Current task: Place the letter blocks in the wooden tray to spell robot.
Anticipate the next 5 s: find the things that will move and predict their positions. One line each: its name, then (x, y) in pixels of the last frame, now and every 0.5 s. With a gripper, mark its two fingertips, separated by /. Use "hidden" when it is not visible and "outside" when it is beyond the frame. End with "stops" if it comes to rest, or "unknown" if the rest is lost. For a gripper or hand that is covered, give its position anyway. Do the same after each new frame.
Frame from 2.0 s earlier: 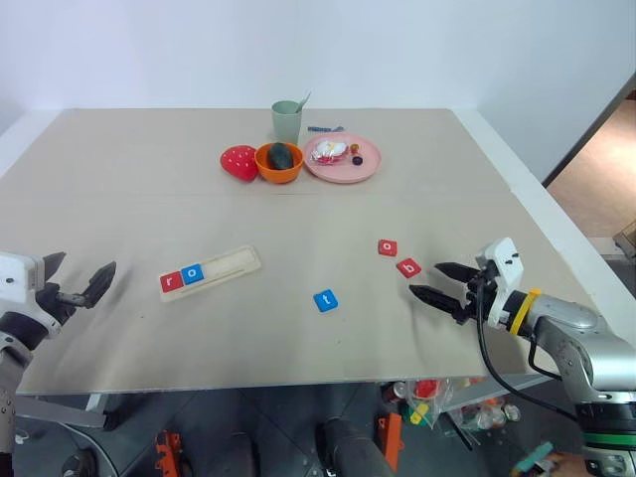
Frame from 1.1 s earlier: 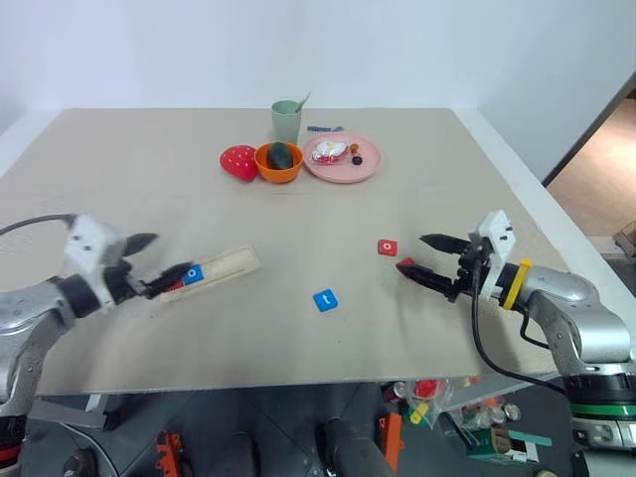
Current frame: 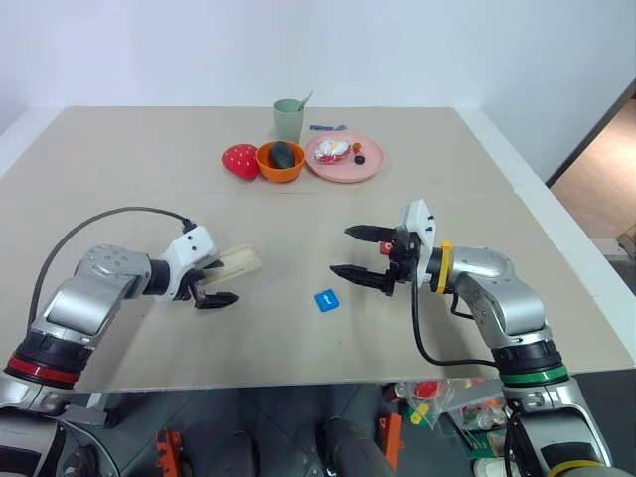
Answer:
wooden tray: (211, 273) (215, 277) (250, 290) (275, 288) (284, 286) stops
red letter b block: hidden hidden hidden hidden hidden hidden (412, 266) (411, 266) (409, 266) (406, 266) (368, 277)
blue letter t block: (326, 300) (326, 300) (326, 300) (336, 303) (343, 305) stops
left gripper: (224, 264)/(240, 297) (232, 273)/(237, 284) (264, 292)/(265, 305) (291, 291)/(291, 304) (299, 289)/(300, 302) (303, 277)/(306, 303) (315, 262)/(324, 305) (319, 254)/(336, 298) (315, 251)/(337, 294) (311, 247)/(339, 289) (302, 264)/(328, 306)
right gripper: (344, 231)/(329, 267) (343, 230)/(328, 267) (345, 233)/(330, 270) (350, 234)/(334, 272) (351, 238)/(336, 275) (364, 230)/(345, 263) (394, 216)/(372, 244) (406, 225)/(384, 247) (409, 243)/(390, 258) (412, 261)/(396, 268) (376, 272)/(357, 281)

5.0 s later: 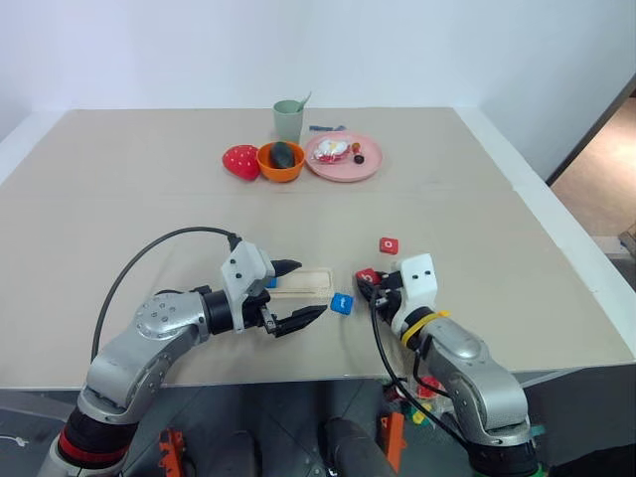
red letter b block: (368, 277) (367, 280) (366, 282) (365, 284) (358, 286) (355, 293) (363, 295) (359, 294) stops
left gripper: (302, 264)/(328, 306) (301, 267)/(327, 308) (301, 270)/(327, 313) (302, 273)/(328, 317) (301, 273)/(328, 316) (237, 257)/(270, 287) (249, 270)/(278, 307) (266, 280)/(290, 323) (274, 284)/(295, 330) (280, 288)/(300, 335) (281, 294)/(301, 342)
right gripper: (376, 272)/(357, 281) (371, 270)/(359, 288) (365, 267)/(362, 295) (359, 263)/(366, 302) (355, 277)/(357, 297) (315, 243)/(313, 260) (360, 272)/(360, 289) (358, 279)/(358, 298) (358, 283)/(358, 303) (357, 286)/(357, 306) (356, 273)/(358, 314)

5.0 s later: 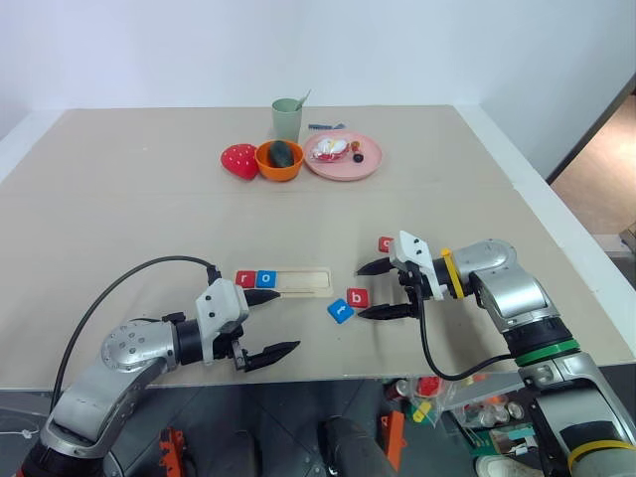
red letter b block: (358, 297) (358, 297) (355, 293) (330, 255) (288, 279) (284, 278) stops
left gripper: (281, 294)/(301, 342) (279, 297)/(299, 344) (278, 296)/(298, 343) (265, 285)/(290, 326) (247, 281)/(275, 319) (245, 281)/(274, 318) (245, 281)/(274, 317) (247, 282)/(276, 320) (264, 286)/(286, 330) (272, 286)/(293, 332) (277, 282)/(299, 328)
right gripper: (356, 273)/(358, 314) (359, 272)/(359, 312) (354, 283)/(353, 303) (328, 245)/(328, 265) (287, 268)/(287, 289) (283, 267)/(282, 287) (281, 267)/(279, 287) (282, 254)/(279, 286) (349, 204)/(328, 231) (398, 212)/(372, 234) (390, 224)/(367, 242)

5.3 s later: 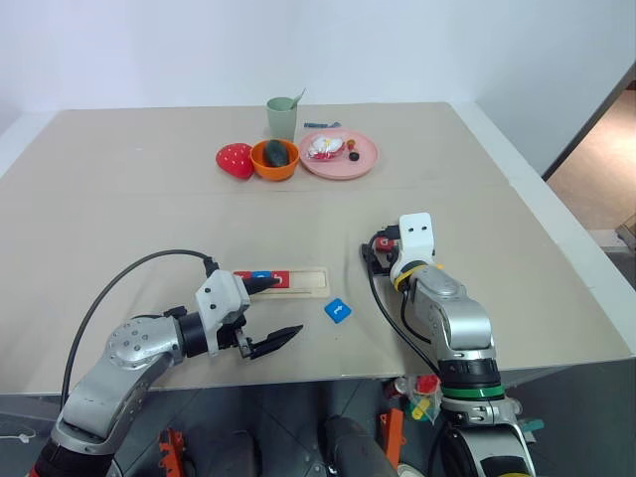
red letter o block: (385, 243) (384, 250) (372, 271) (365, 284) (365, 285) (366, 285) (362, 281) (333, 266) (312, 276) (303, 279) (300, 278)
left gripper: (280, 280)/(303, 325) (279, 284)/(302, 328) (278, 288)/(299, 334) (281, 290)/(302, 337) (289, 286)/(310, 333) (289, 288)/(311, 333) (282, 291)/(306, 334) (265, 283)/(294, 321) (256, 280)/(288, 315) stops
right gripper: (386, 232)/(364, 247) (387, 241)/(372, 255) (379, 264)/(365, 278) (383, 258)/(355, 274) (373, 253)/(360, 283) (363, 264)/(366, 295) (360, 269)/(363, 291) (334, 256)/(334, 277) (313, 267)/(312, 287) (305, 269)/(302, 289) (301, 267)/(299, 288)

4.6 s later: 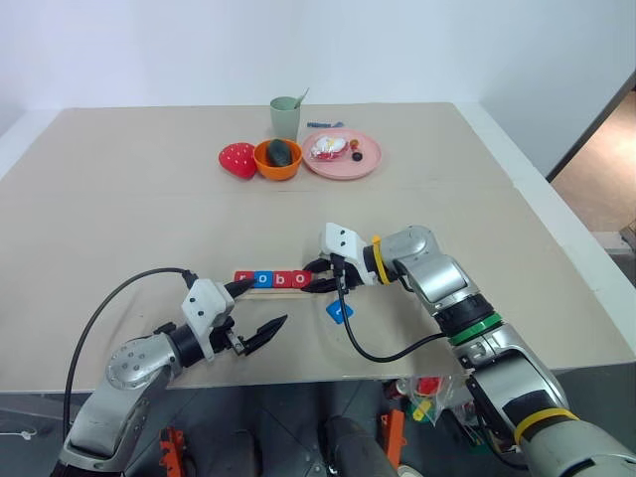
blue letter t block: (340, 312) (340, 312) (340, 312) (342, 312) (340, 311) (340, 308) (354, 289) (330, 275) (321, 275) stops
left gripper: (255, 279)/(288, 315) (255, 280)/(288, 315) (255, 280)/(288, 316) (275, 300)/(296, 347) (282, 301)/(298, 350) (286, 302)/(301, 351) (285, 304)/(301, 352) (285, 302)/(303, 350) (284, 301)/(303, 347) (283, 300)/(302, 346) (275, 295)/(297, 339)
right gripper: (303, 268)/(300, 289) (301, 266)/(298, 287) (300, 257)/(296, 297) (345, 255)/(321, 290) (350, 280)/(322, 312) (348, 295)/(328, 315) (358, 279)/(347, 296) (328, 266)/(325, 286) (318, 264)/(316, 285) (315, 266)/(313, 287) (316, 257)/(312, 280)

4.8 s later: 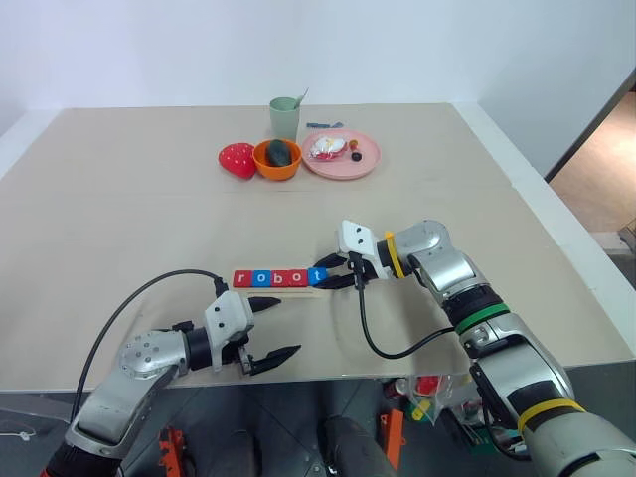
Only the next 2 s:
left gripper: (282, 300)/(301, 346) (264, 288)/(290, 328) (256, 280)/(286, 317) (256, 273)/(285, 309) (256, 267)/(284, 302)
right gripper: (314, 265)/(312, 286) (318, 244)/(313, 270) (320, 242)/(314, 264) (319, 252)/(315, 265) (318, 262)/(317, 266)

